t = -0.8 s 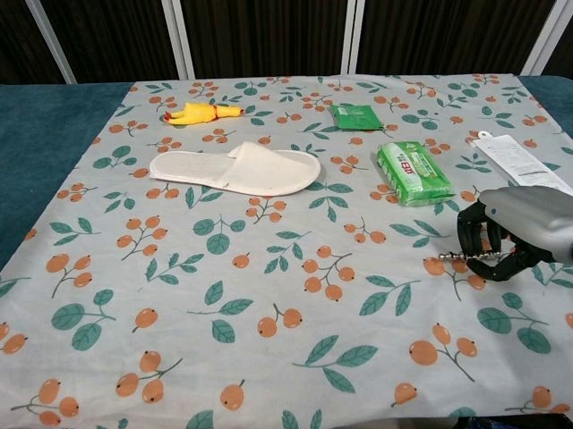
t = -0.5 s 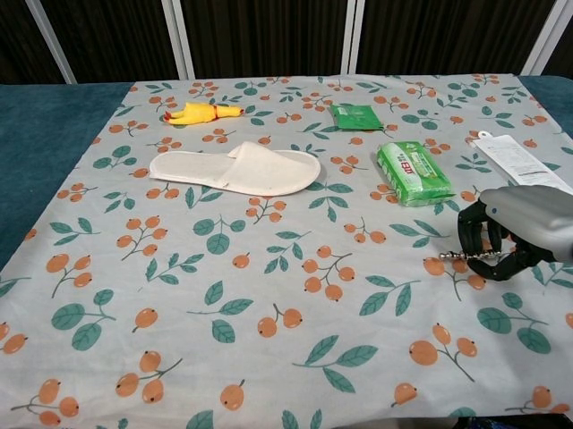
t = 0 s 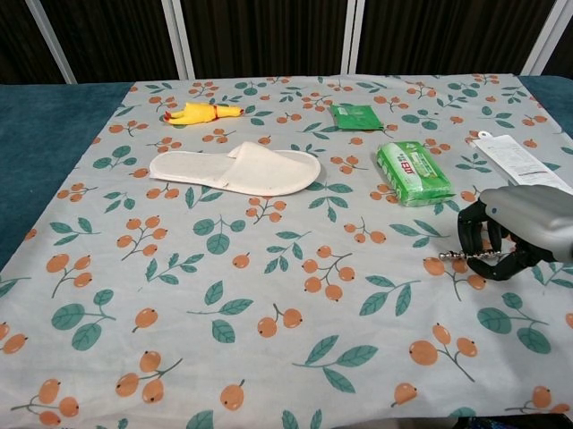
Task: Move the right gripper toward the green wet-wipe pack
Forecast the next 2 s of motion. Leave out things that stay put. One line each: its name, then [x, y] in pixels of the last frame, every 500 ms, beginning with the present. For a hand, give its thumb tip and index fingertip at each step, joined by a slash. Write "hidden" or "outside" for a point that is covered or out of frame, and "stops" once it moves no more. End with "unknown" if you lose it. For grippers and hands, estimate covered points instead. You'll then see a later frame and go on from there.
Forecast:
beaded metal hair clip: [470, 256] [471, 249] [476, 214] [476, 127] [464, 63]
right robot hand: [468, 261]/[468, 252] [469, 255]/[469, 246] [474, 222]/[474, 212] [476, 133]/[477, 122] [466, 69]/[470, 58]

